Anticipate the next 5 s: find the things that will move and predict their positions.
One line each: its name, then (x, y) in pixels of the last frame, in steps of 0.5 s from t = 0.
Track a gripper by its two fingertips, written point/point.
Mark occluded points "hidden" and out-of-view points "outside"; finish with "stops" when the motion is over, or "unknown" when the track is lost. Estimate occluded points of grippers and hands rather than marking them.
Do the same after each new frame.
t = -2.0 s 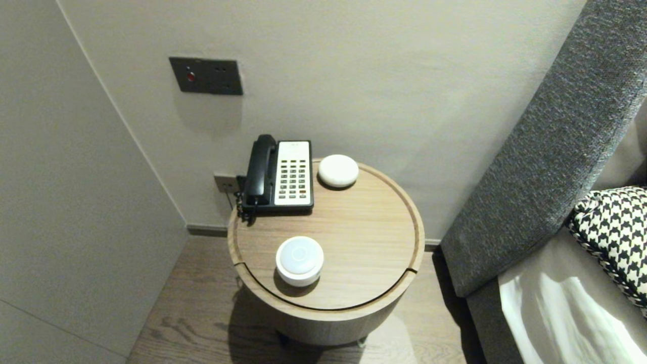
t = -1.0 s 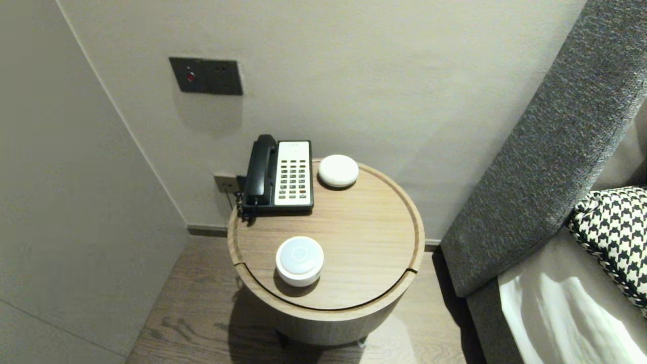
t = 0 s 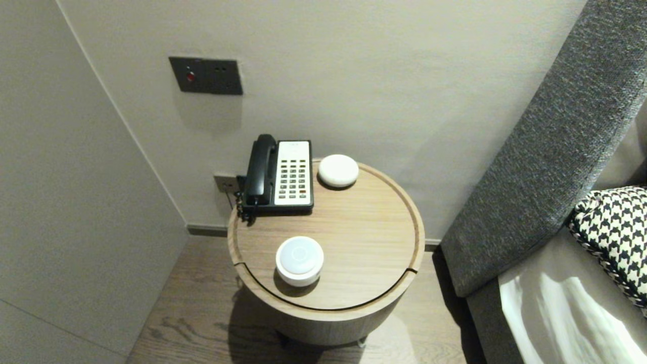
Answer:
wooden drawer with curved front: (326, 299) (326, 299) (326, 299) (326, 299) (326, 299) (326, 299) (325, 315) (324, 337) (323, 344) (323, 349) (323, 354)
robot's right gripper: outside (511, 230)/(513, 231) (442, 258)/(443, 258) (404, 270)/(405, 271) (395, 279)/(397, 280) (394, 286)/(395, 286) (399, 300)/(401, 300) (406, 330)/(408, 330) (415, 361)/(416, 361) outside outside

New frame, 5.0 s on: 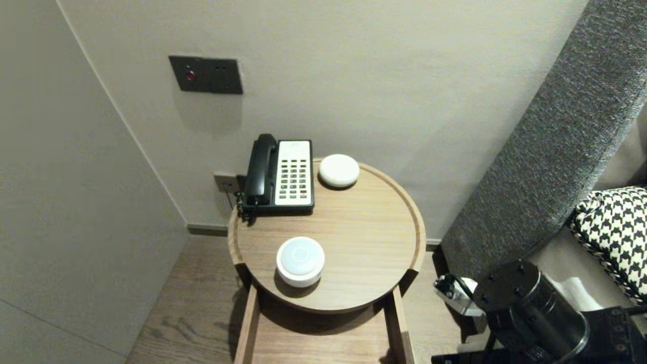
robot's right gripper: outside (402, 288)/(404, 288) (381, 227)/(383, 227) (330, 251)/(341, 246) (294, 255)/(332, 234) (285, 266)/(331, 233) (280, 272)/(328, 236) (279, 278)/(328, 241) (277, 280)/(324, 242) stops

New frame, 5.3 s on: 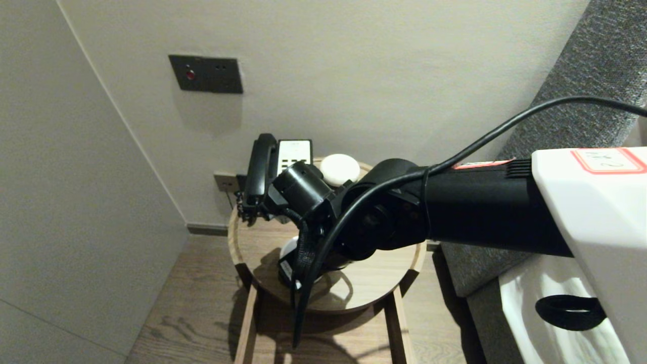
white round device with pale blue top: (303, 260) (316, 249) (348, 268) (366, 314) (362, 355) (334, 358) (308, 359) (294, 357) (288, 356) hidden hidden
robot's right gripper: (285, 277)/(320, 249) (289, 267)/(327, 241) (321, 271)/(364, 252) (355, 352)/(397, 318) outside/(381, 357) outside/(352, 356) outside/(331, 349) outside/(317, 345) outside/(315, 336) (271, 357)/(313, 333) outside/(316, 348)

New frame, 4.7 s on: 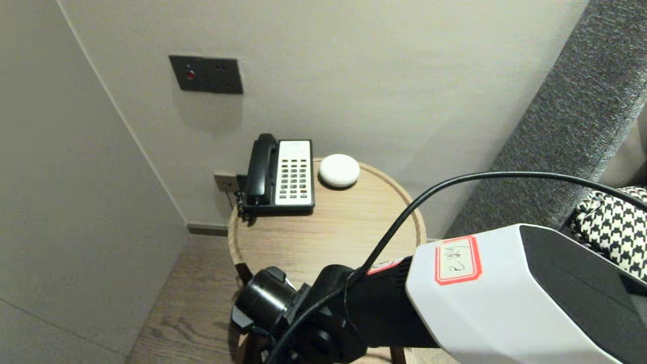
robot's right gripper: outside/(314, 340) outside/(320, 351) outside/(318, 349) outside/(318, 356) outside/(322, 357) outside/(325, 342) (304, 348)/(354, 328) (416, 328)/(418, 327) outside outside outside

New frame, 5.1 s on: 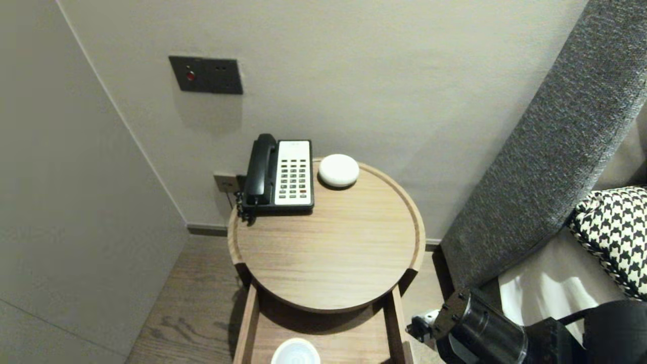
white round device with pale blue top: (295, 360) (298, 329) hidden hidden hidden hidden hidden hidden hidden hidden hidden
wooden drawer with curved front: (323, 352) (323, 334) (325, 311) (326, 299) stops
robot's right gripper: outside (400, 362)/(401, 361) (389, 320)/(391, 319) (389, 312)/(391, 312) (418, 343)/(419, 343) (505, 349)/(507, 350) (598, 296)/(600, 297) outside outside outside outside

